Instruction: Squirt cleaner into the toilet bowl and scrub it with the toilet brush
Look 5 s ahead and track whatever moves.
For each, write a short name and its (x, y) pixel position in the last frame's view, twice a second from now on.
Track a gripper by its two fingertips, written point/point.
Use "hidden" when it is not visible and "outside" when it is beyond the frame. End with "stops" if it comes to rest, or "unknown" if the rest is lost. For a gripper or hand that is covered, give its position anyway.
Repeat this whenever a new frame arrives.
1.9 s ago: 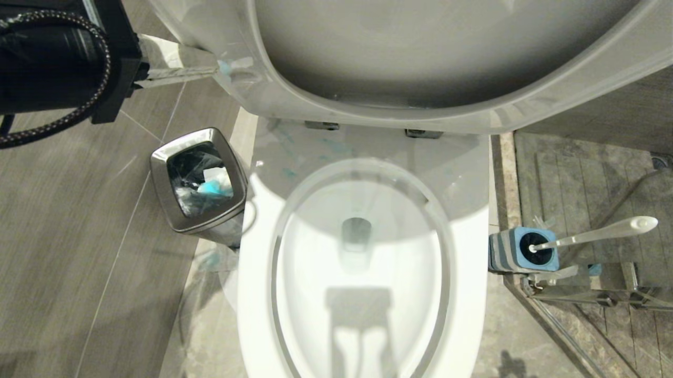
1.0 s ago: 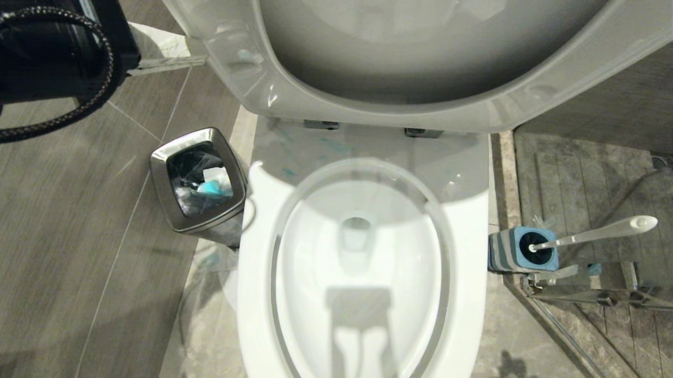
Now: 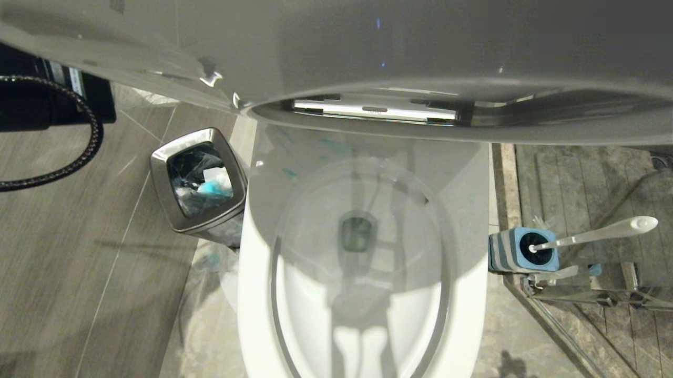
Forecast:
white toilet seat: (373, 65) (373, 65) (373, 65) (373, 65) (373, 65) (374, 65) (378, 62) (382, 60) (386, 58) (387, 59) (380, 72)
white toilet lid: (426, 65) (426, 65) (426, 65) (426, 65) (426, 65) (426, 64) (426, 59) (426, 55) (426, 50) (425, 49) (409, 58)
plastic-wrapped robot gripper: (179, 103)/(177, 96) (170, 135)/(170, 127) (156, 179)/(156, 171) (159, 194)/(160, 185) (176, 191)/(176, 181) (184, 181)/(183, 171) (193, 122)/(190, 111) (194, 108)/(191, 96) (194, 101)/(191, 89) (195, 101)/(193, 90) (200, 123)/(198, 113)

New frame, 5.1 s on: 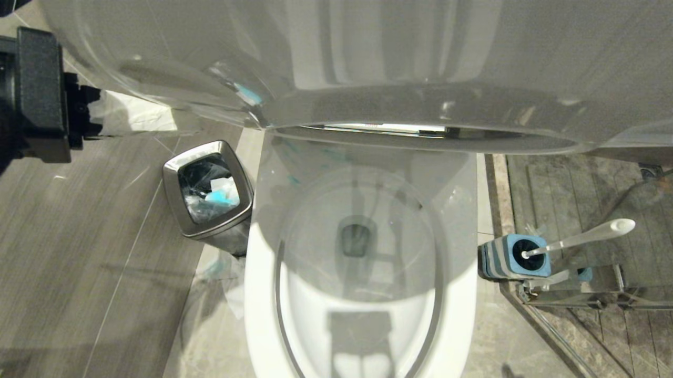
white toilet seat: (379, 76) (393, 136) (407, 196) (418, 248) (416, 272) (414, 294) (403, 290) (393, 286) (382, 278) (374, 266) (371, 264)
white toilet lid: (405, 61) (410, 66) (415, 71) (419, 86) (420, 138) (420, 187) (413, 190) (407, 194) (395, 195) (381, 195) (377, 202)
plastic-wrapped robot gripper: (202, 129)/(200, 120) (196, 132)/(194, 122) (189, 134)/(189, 124) (184, 136)/(184, 126) outside outside outside outside (81, 29)/(81, 15) (82, 51)/(81, 36) (78, 97)/(78, 81)

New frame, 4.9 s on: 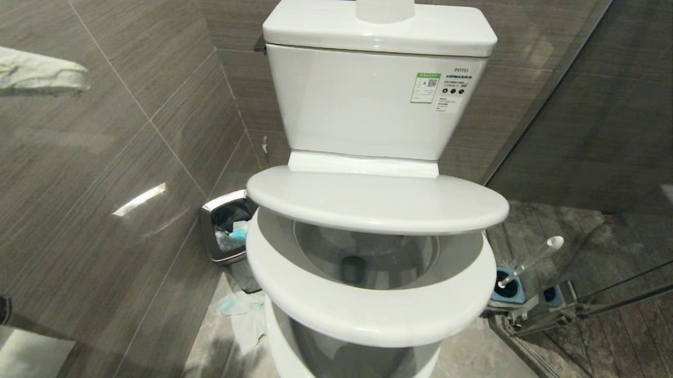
white toilet seat: (371, 262) (371, 268) (370, 273) (370, 277) (369, 281) hidden hidden hidden hidden hidden hidden
white toilet lid: (377, 200) (377, 206) (376, 218) (375, 237) (374, 256) (371, 268) (367, 276) stops
plastic-wrapped robot gripper: (86, 87)/(86, 72) (105, 89)/(104, 74) (176, 99)/(175, 86) (246, 180)/(245, 168) (315, 260)/(314, 250) (358, 289)/(356, 280) (383, 285)/(379, 276) (389, 324)/(386, 316) (395, 348)/(392, 340) (401, 358)/(398, 350) (396, 318)/(394, 310)

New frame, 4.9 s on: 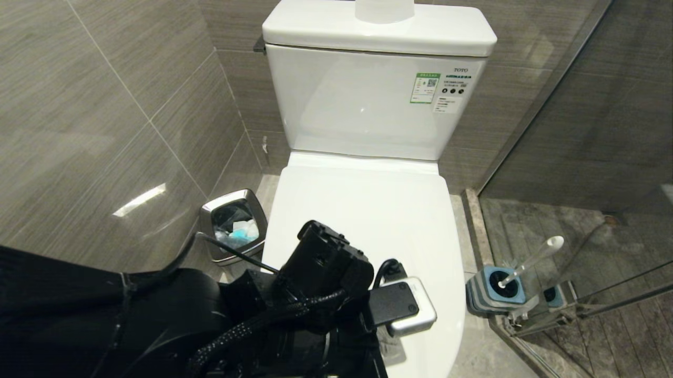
plastic-wrapped robot gripper: (405, 358)/(402, 350) (368, 209)/(366, 201) (262, 82)/(262, 70) (133, 20)/(130, 6) outside outside outside outside outside outside outside

